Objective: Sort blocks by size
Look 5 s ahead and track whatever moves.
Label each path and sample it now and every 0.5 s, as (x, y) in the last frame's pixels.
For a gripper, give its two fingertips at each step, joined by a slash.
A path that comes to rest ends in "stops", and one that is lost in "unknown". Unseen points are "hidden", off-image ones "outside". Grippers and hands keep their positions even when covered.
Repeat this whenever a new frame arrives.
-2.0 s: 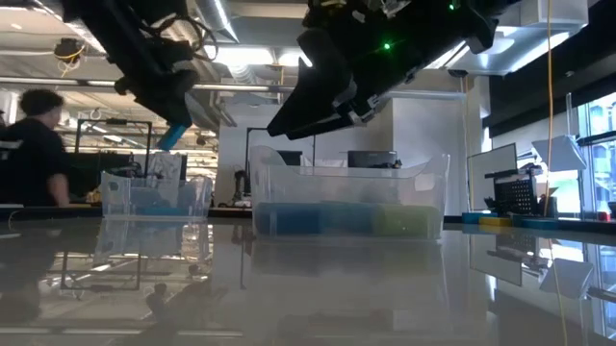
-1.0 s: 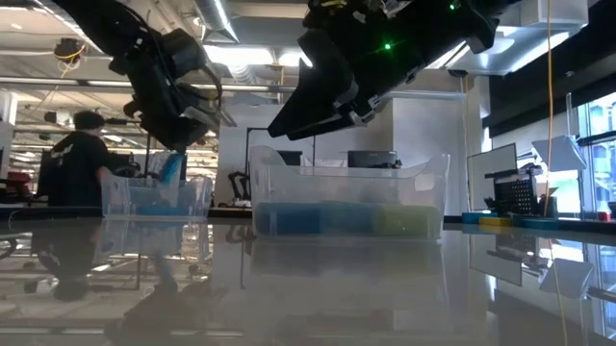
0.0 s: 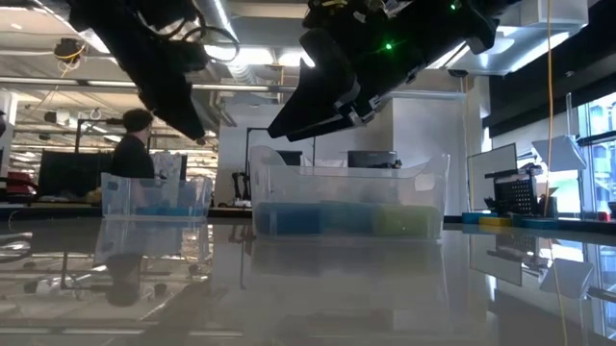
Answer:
robot's left gripper: (197, 138)/(202, 137) (164, 136)/(149, 123) (155, 98)/(126, 74) (79, 33)/outside outside outside outside outside outside outside outside

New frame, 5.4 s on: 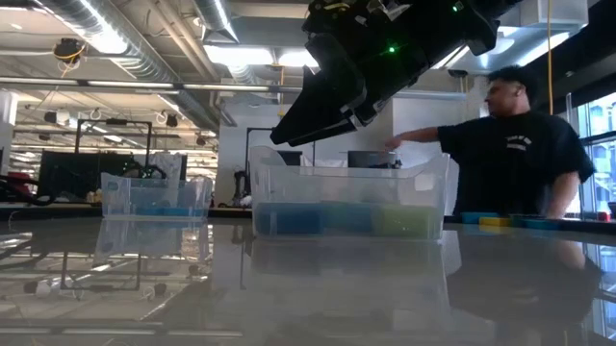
long blue block: hidden hidden (4, 232) (4, 232) (5, 231) (6, 231) (10, 214) (35, 176) (132, 115) (174, 125) (178, 146)
robot's left gripper: outside outside outside outside outside outside outside (15, 183)/outside (149, 115)/(148, 114) (177, 126)/(181, 128) (180, 142)/(186, 144)
robot's right gripper: (275, 140)/(290, 144) (279, 146)/(294, 148) (279, 146)/(294, 148) (279, 146)/(293, 149) (282, 151)/(296, 152) stops

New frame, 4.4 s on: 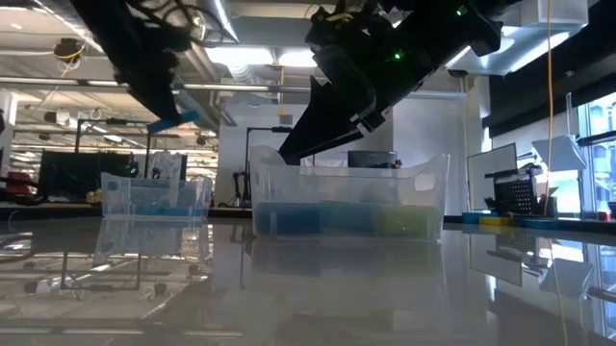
long blue block: (173, 121) (179, 141) (172, 163) (160, 210) stops
robot's left gripper: (174, 123)/(178, 124) (178, 141)/(184, 144) (178, 148)/(187, 152) (180, 143)/(191, 149) (172, 147)/(179, 149) (98, 165)/(102, 159) (13, 159)/(24, 147) outside outside outside outside

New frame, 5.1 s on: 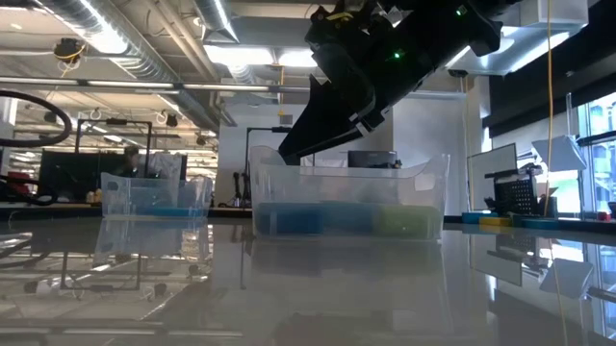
long green block: hidden hidden (99, 158) (136, 153) (171, 147) (173, 152) (170, 190) (168, 205) stops
robot's left gripper: outside outside (55, 169)/(56, 166) (149, 147)/(155, 147) (175, 141)/(183, 143) (173, 136)/(182, 139) (187, 129)/(198, 130) (191, 116)/(197, 110) (187, 129)/(189, 118) (190, 112)/(189, 98) (188, 111)/(187, 96)
robot's right gripper: (283, 152)/(298, 154) (283, 152)/(298, 154) (285, 155)/(300, 157) (285, 155)/(300, 157) (285, 155)/(300, 157) (285, 155)/(300, 157) (290, 153)/(302, 154) (400, 100)/(395, 112) (601, 86)/(579, 95) outside outside

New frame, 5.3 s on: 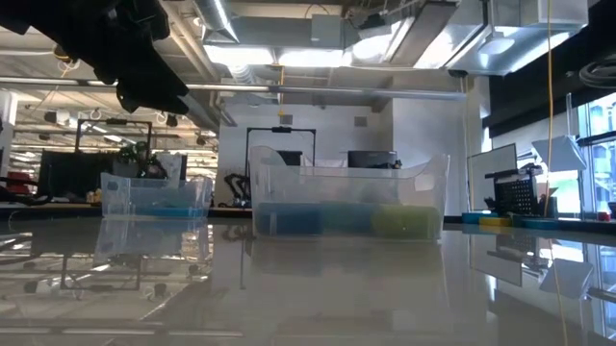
teal blue block: hidden hidden hidden (587, 179) (468, 141) (366, 117) (350, 129) (342, 144) hidden hidden hidden
robot's right gripper: outside outside outside (595, 197)/(597, 197) (413, 106)/(415, 105) (357, 126)/(360, 125) (337, 135)/(340, 135) (335, 142)/(339, 142) (325, 158)/(337, 158) (314, 141)/(328, 144) (326, 91)/(339, 95)

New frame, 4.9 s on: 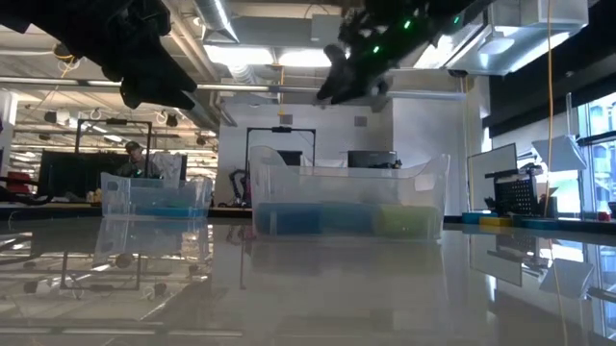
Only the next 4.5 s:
robot's right gripper: (317, 98)/(330, 103) (392, 79)/(402, 87) (523, 67)/(534, 84) outside outside outside outside outside outside (466, 144)/(470, 148)

